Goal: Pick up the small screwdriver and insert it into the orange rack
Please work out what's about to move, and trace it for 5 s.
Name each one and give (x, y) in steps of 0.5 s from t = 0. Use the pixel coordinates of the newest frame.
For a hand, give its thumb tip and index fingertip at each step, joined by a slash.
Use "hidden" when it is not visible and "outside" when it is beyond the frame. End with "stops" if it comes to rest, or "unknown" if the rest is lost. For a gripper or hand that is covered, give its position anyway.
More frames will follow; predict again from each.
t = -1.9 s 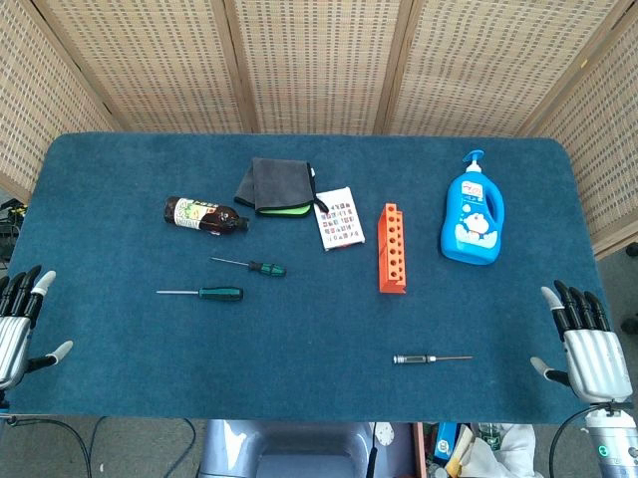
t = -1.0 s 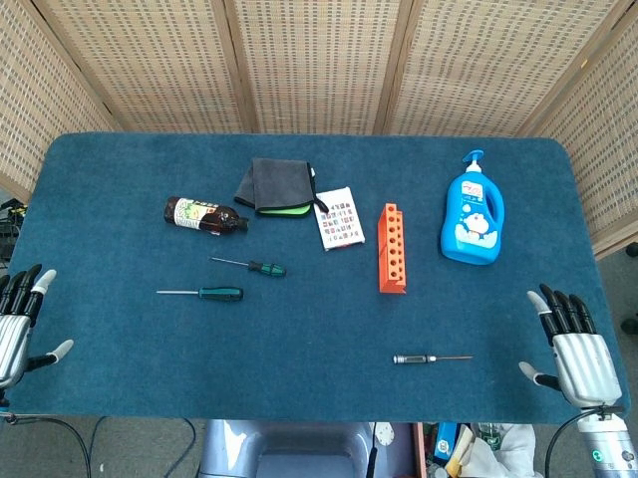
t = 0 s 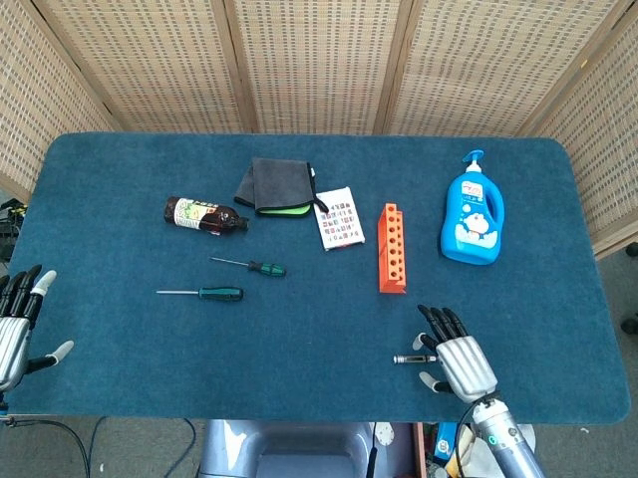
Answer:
small silver and black screwdriver: (431, 358) (431, 358) (431, 358) (431, 358) (428, 358) (440, 326) (466, 266) (457, 226) (418, 213) (402, 212) (395, 213)
left robot hand: (72, 343)/(54, 272) (73, 343)/(55, 272) (75, 343)/(57, 272) (73, 342)/(55, 271) (72, 342)/(53, 270) (72, 341)/(53, 270) (76, 340)/(57, 270) (80, 338)/(65, 268) (84, 334)/(70, 264) (84, 329)/(69, 259) (85, 324)/(70, 255)
right robot hand: (421, 374)/(415, 348) (407, 366)/(402, 346) (408, 365)/(404, 347) (405, 365)/(402, 349) (403, 365)/(401, 352) (421, 331)/(423, 318) (454, 266)/(464, 252) (452, 224)/(464, 208) (413, 208)/(421, 197) (396, 206)/(403, 196) (389, 207)/(396, 197)

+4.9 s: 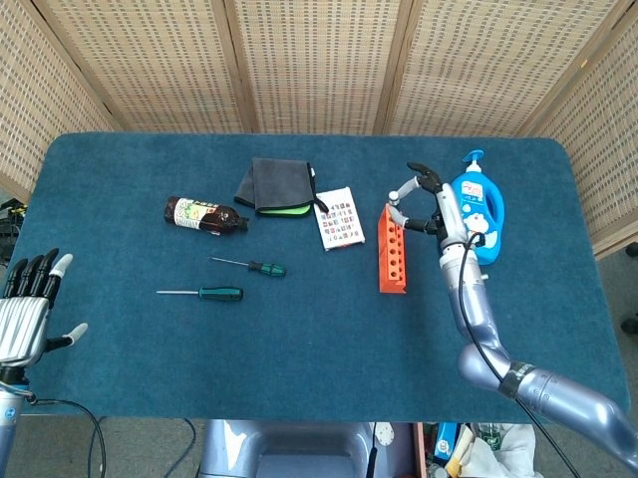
right robot hand: (390, 207)/(397, 197) (385, 206)/(392, 196) (379, 209)/(386, 198) (378, 208)/(385, 198) (383, 206)/(390, 195) (391, 209)/(398, 198) (393, 216)/(400, 205) (388, 215)/(394, 204) (377, 212)/(384, 201) (379, 210)/(386, 199) (382, 210)/(390, 200)

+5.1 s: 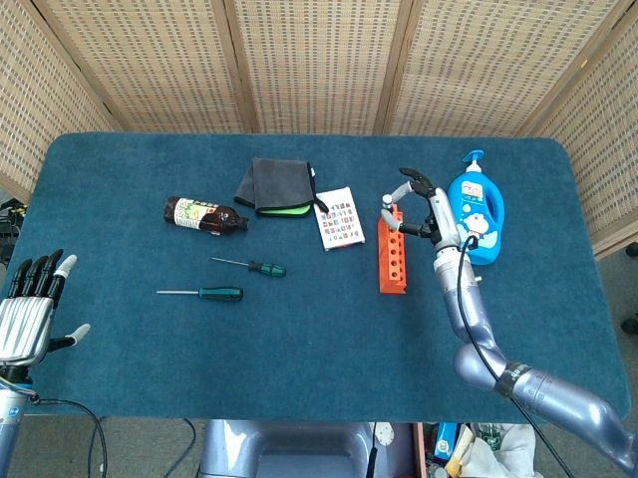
small silver and black screwdriver: (391, 216) (392, 212) (395, 214) (396, 219) (396, 218) (395, 217) (394, 220) (395, 223) (398, 233) stops
right robot hand: (383, 210)/(391, 200) (385, 206)/(393, 196) (391, 208)/(398, 197) (393, 214)/(400, 203) (392, 213)/(400, 202) (391, 212)/(398, 201) (390, 214)/(397, 203) (392, 218)/(399, 207) (396, 229)/(406, 218) stops

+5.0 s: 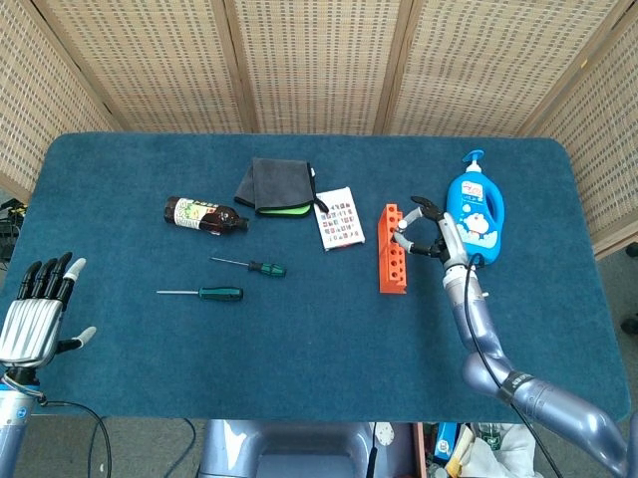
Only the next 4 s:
right robot hand: (395, 234)/(404, 222) (394, 234)/(404, 222) (393, 234)/(403, 222) (391, 233)/(401, 221) (391, 234)/(401, 222) (393, 235)/(403, 224) (390, 244)/(402, 216) (400, 254)/(416, 207) (421, 255)/(441, 204)

